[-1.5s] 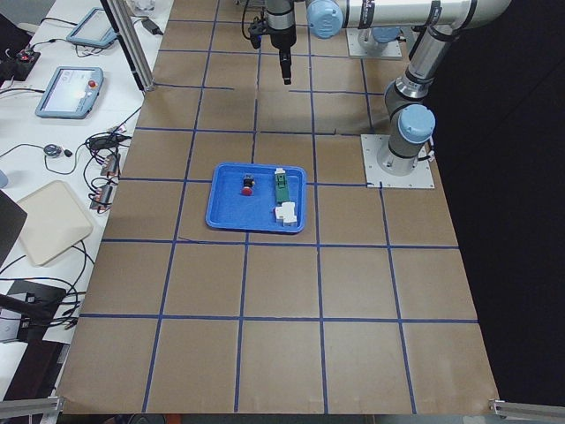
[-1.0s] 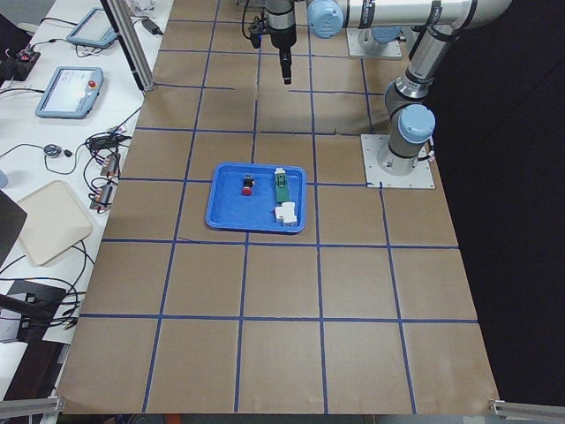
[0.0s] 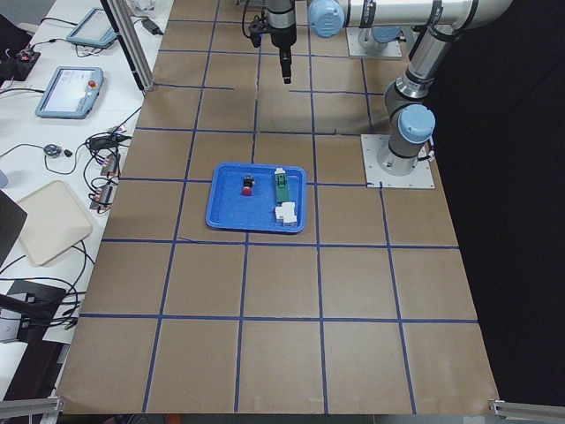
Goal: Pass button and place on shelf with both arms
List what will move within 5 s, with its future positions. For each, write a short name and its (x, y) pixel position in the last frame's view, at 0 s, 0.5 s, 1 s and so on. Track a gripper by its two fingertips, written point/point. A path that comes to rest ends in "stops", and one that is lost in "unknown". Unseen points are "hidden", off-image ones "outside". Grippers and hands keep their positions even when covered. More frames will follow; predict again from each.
robot's left gripper: (288, 85)/(287, 68) (288, 85)/(287, 68) (283, 96)/(279, 79) (275, 134)/(260, 117) (278, 170)/(256, 155) (270, 187)/(244, 180) (264, 192)/(238, 190) (260, 194)/(235, 193) stops

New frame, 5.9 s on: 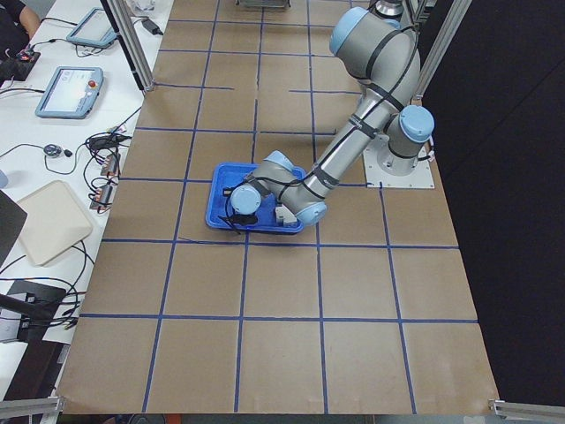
robot's left gripper: (254, 191)/(239, 190) (255, 185)/(244, 185) (250, 157)/(239, 156) (249, 98)/(238, 97) (257, 54)/(247, 54) (269, 28)/(259, 28) (276, 16)/(266, 17) (280, 13)/(271, 14) stops
robot's right gripper: outside outside outside outside outside outside outside (288, 1)/(267, 2) (291, 1)/(270, 1) (298, 7)/(277, 8) (296, 4)/(274, 4)

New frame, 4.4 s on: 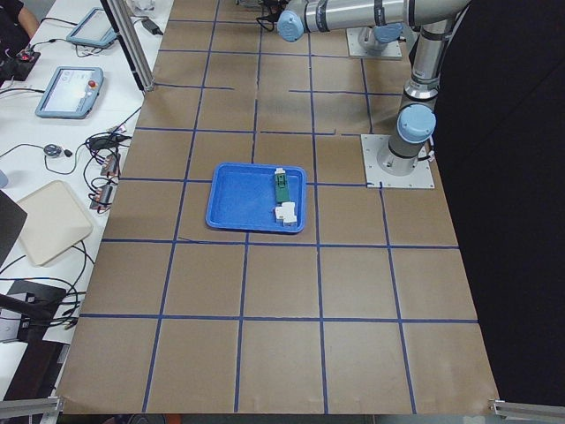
robot's left gripper: (282, 11)/(272, 12) (282, 10)/(272, 11) (282, 9)/(272, 9) (282, 8)/(272, 9) (282, 7)/(272, 8) (282, 5)/(271, 6) (284, 7)/(263, 8) (266, 43)/(245, 37) (269, 90)/(252, 78) (275, 94)/(263, 79) (277, 88)/(270, 73)
robot's right gripper: (298, 7)/(277, 8) (296, 5)/(275, 5) (295, 5)/(274, 4) (293, 5)/(273, 4) (286, 4)/(275, 3) (285, 2)/(275, 2) (284, 1)/(274, 0) outside outside stops

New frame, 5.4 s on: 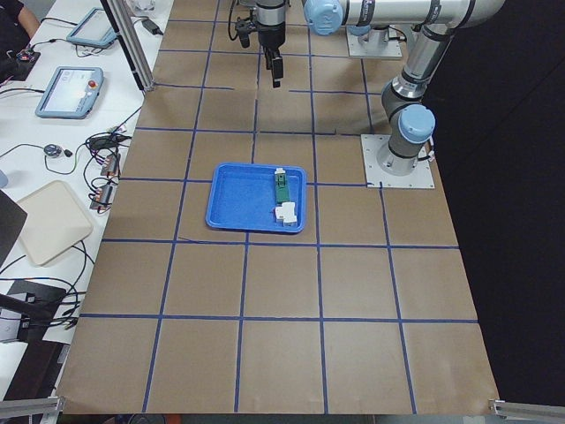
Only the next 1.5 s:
robot's left gripper: (278, 87)/(274, 70) (286, 85)/(285, 67) (288, 88)/(289, 71) (289, 87)/(290, 70)

